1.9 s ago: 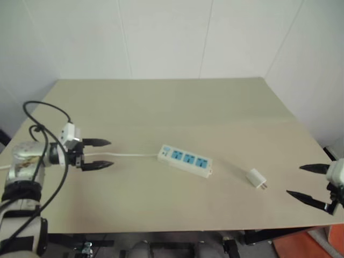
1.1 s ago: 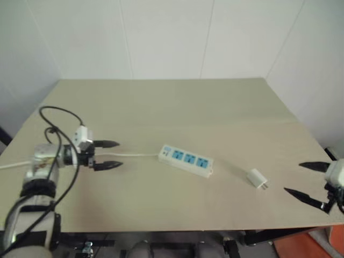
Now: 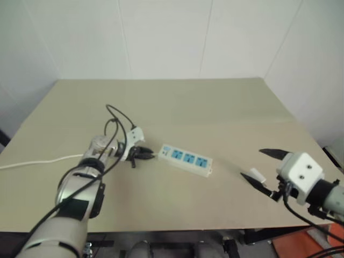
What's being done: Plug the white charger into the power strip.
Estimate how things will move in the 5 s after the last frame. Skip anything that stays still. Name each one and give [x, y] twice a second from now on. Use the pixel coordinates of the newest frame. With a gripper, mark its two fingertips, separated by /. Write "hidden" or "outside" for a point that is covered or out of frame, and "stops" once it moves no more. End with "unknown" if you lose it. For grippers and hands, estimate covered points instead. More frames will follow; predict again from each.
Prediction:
white power strip with blue sockets: [185, 161] [189, 155] [195, 162] [196, 167] [196, 168] [196, 168] [196, 168] [196, 169] [196, 170] [197, 178] [200, 180]
left gripper: [154, 152]/[155, 156] [156, 153]/[158, 156] [162, 167]/[163, 171] [165, 163]/[170, 177] [165, 147]/[171, 165] [168, 149]/[174, 168] [171, 158]/[177, 178] [174, 161]/[179, 181] [175, 162]/[179, 180] [175, 166]/[176, 185] [177, 168]/[178, 187]
right gripper: [259, 150]/[240, 173] [252, 150]/[234, 172] [247, 153]/[230, 173] [247, 155]/[231, 175] [245, 155]/[229, 175] [245, 157]/[229, 177] [244, 159]/[228, 178] [244, 158]/[227, 177] [243, 157]/[226, 175] [245, 161]/[236, 170] [250, 169]/[245, 174]

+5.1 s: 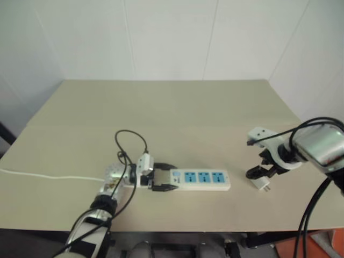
white power strip with blue sockets: [200, 180] [200, 180] [200, 180] [200, 180] [198, 180] [193, 179] [184, 182] stops
white charger: [260, 181] [260, 181] [260, 181] [261, 179] [239, 151] [197, 145] [182, 158] [173, 169] [174, 169] [173, 171] [172, 172]
left gripper: [177, 168]/[178, 187] [178, 168]/[179, 188] [177, 168]/[179, 188] [177, 168]/[179, 188] [176, 168]/[177, 187] [171, 168]/[173, 187] [162, 172]/[164, 191] [161, 173]/[163, 192] stops
right gripper: [250, 170]/[246, 176] [251, 170]/[247, 176] [253, 173]/[247, 181] [255, 170]/[249, 176] [234, 144]/[228, 149] [196, 135]/[193, 143] [181, 149]/[179, 157] [171, 160]/[169, 169] [172, 160]/[171, 169] [172, 163]/[170, 172] [170, 164]/[169, 173]

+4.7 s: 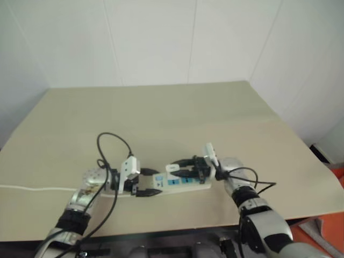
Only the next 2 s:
left gripper: [160, 173]/[162, 191] [159, 173]/[162, 192] [159, 174]/[162, 193] [155, 170]/[158, 190] [134, 159]/[138, 180]
right gripper: [170, 164]/[170, 173] [169, 165]/[169, 173] [173, 164]/[173, 178] [188, 162]/[189, 184] [231, 160]/[233, 184]

